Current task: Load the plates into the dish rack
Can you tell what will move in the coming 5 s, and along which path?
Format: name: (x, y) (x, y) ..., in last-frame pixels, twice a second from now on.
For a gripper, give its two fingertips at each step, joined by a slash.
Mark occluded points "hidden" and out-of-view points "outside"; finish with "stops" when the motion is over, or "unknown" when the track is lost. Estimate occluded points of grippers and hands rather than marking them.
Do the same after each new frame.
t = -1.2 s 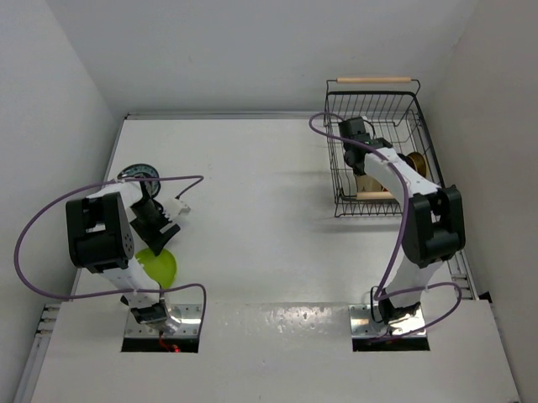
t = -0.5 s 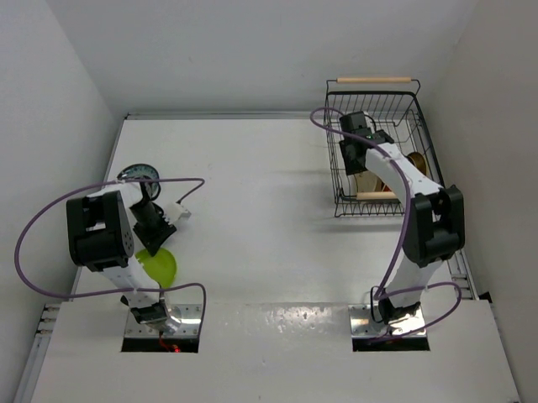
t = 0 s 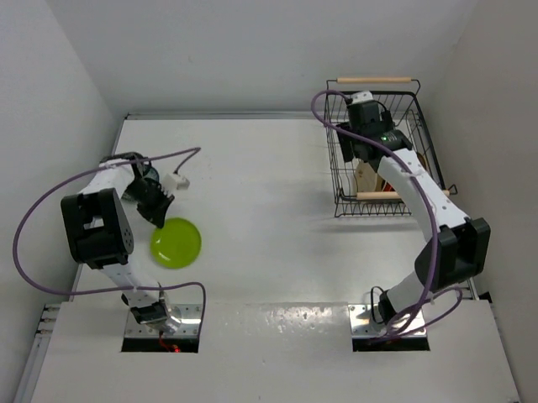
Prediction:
lime green plate: (176, 243) (221, 188) (236, 173) (313, 115) hidden (360, 175) stops
blue patterned plate: (137, 182) (137, 182) (137, 182) (137, 182) (137, 182) (137, 182) (137, 182) (137, 182) (143, 184) (179, 191) (231, 188)
robot's left gripper: (163, 226)/(163, 226) (204, 173)/(204, 173) (206, 159)/(212, 169) (124, 143)/(154, 148) (97, 167)/(128, 167) (95, 178)/(125, 177) (104, 185)/(132, 183) (108, 189)/(133, 187) (123, 185)/(128, 185) (169, 186)/(169, 186) (220, 167)/(220, 167)
robot's right gripper: (355, 151)/(385, 143) (254, 177)/(275, 163) (249, 176)/(250, 175) (356, 120)/(357, 120) (370, 157)/(372, 156) (364, 174)/(366, 174) (357, 177)/(374, 176) (359, 152)/(383, 151) (354, 143)/(380, 140) (319, 147)/(344, 138) (249, 178)/(268, 168)

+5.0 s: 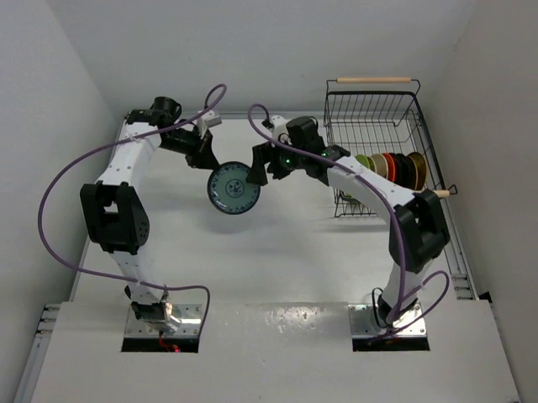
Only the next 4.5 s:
blue patterned plate: (234, 188) (239, 183) (326, 130) hidden (351, 177) stops
robot's left gripper: (220, 167)/(220, 167) (218, 160)/(221, 165) (155, 134)/(182, 143) (153, 137)/(181, 145) (154, 140)/(181, 148) (154, 143)/(181, 151) (154, 143)/(181, 151) (166, 157)/(192, 166) (167, 175)/(193, 184) (170, 178)/(195, 188)
robot's right gripper: (248, 179)/(266, 170) (248, 176)/(249, 176) (346, 115)/(347, 115) (376, 152)/(377, 152) (363, 170)/(364, 170) (354, 173)/(365, 171) (376, 148)/(412, 154) (372, 241)/(400, 260) (374, 250)/(400, 273) (376, 250)/(401, 272)

